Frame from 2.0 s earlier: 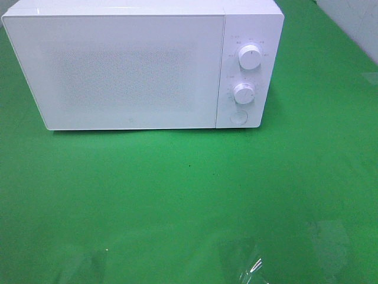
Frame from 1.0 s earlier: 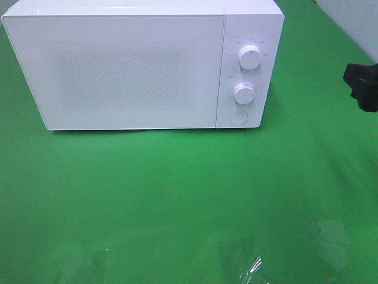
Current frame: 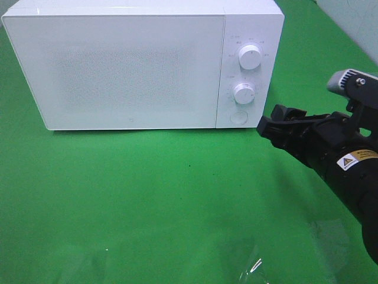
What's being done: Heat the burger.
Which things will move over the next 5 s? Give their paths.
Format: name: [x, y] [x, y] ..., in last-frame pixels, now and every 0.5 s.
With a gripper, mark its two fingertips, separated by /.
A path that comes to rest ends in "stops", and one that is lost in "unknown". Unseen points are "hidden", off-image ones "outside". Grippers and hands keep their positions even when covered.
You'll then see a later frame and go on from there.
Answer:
white microwave door: [122, 72] [122, 72] [122, 72] [122, 72] [122, 72] [122, 72] [122, 72] [122, 72] [119, 77] [105, 103] [71, 124]
right gripper: [267, 121]/[276, 111] [280, 124]/[282, 119] [271, 133]/[272, 128] [261, 131]/[262, 126] [250, 125]/[252, 121] [240, 120]/[241, 117] [239, 119]/[240, 116] stops

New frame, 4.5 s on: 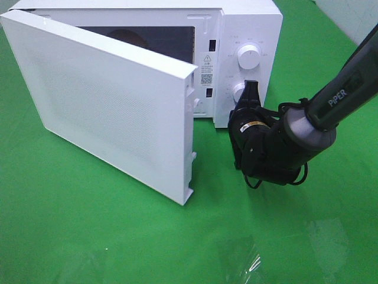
white microwave door: [105, 103] [71, 124] [61, 130] stops
right gripper: [236, 118]/[237, 115] [236, 118]/[237, 115] [236, 118]/[237, 115] [239, 117]/[240, 113] [233, 138]/[236, 134] [237, 151]/[242, 146] [249, 157]/[254, 154] [249, 166]/[257, 165] [248, 173]/[261, 169] [237, 164]/[255, 163] [204, 120]/[219, 122]

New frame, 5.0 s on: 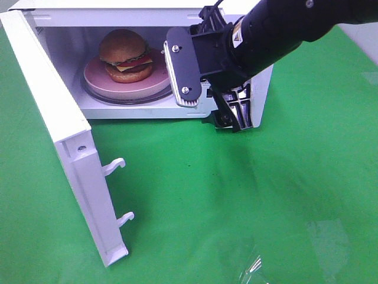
pink plate: [130, 73] [130, 73] [130, 73] [130, 73] [131, 74] [133, 76] [134, 77] [134, 80] [139, 86] [142, 94] [153, 105]
burger: [126, 56] [126, 56] [126, 56] [126, 56] [127, 57] [128, 59] [129, 60] [128, 63] [129, 70] [128, 78] [137, 90]
right gripper: [204, 120]/[219, 122] [181, 117]/[192, 121] [166, 115]/[173, 121] [151, 115]/[157, 120] [144, 110]/[149, 117] [142, 104]/[145, 112] [140, 97]/[140, 107] [139, 99]/[139, 109] [151, 102]/[151, 112] [162, 107]/[161, 117] [178, 117]/[175, 128]

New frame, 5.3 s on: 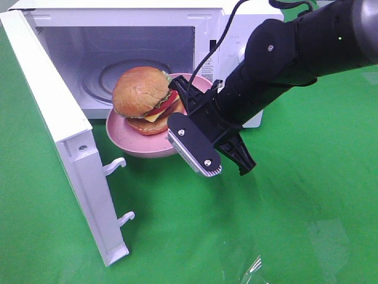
pink plate: [164, 115] [191, 125] [237, 141] [289, 148] [345, 149] [377, 149] hidden hidden hidden hidden [377, 202]
burger: [146, 101] [175, 107] [220, 117] [276, 122] [340, 124] [377, 125] hidden hidden hidden hidden hidden
right gripper: [190, 127]/[187, 139] [221, 140]/[217, 153] [270, 164]/[252, 180] outside outside outside outside outside outside [373, 205]/[369, 214] [365, 205]/[358, 213]

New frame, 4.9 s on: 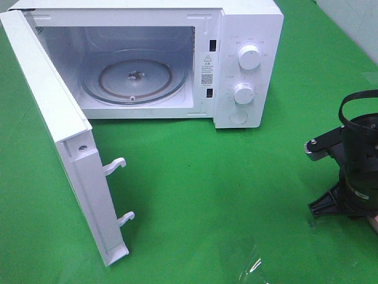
right gripper: [366, 208]/[359, 217] [361, 192]/[352, 200] outside outside outside outside outside outside outside outside outside

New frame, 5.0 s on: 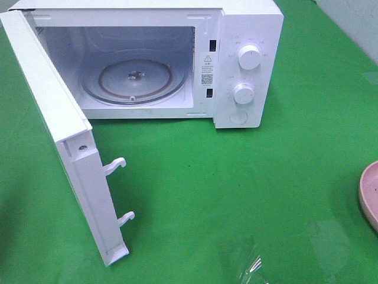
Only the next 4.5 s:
white microwave door: [61, 130] [61, 130] [72, 120] [99, 95] [121, 75] stops
left gripper: outside outside [51, 96]/[57, 131] [101, 81]/[113, 112] [148, 66]/[164, 92] [176, 55]/[193, 78] [173, 59]/[194, 75] [134, 76]/[148, 103] [94, 92]/[102, 132] [63, 105]/[65, 155]

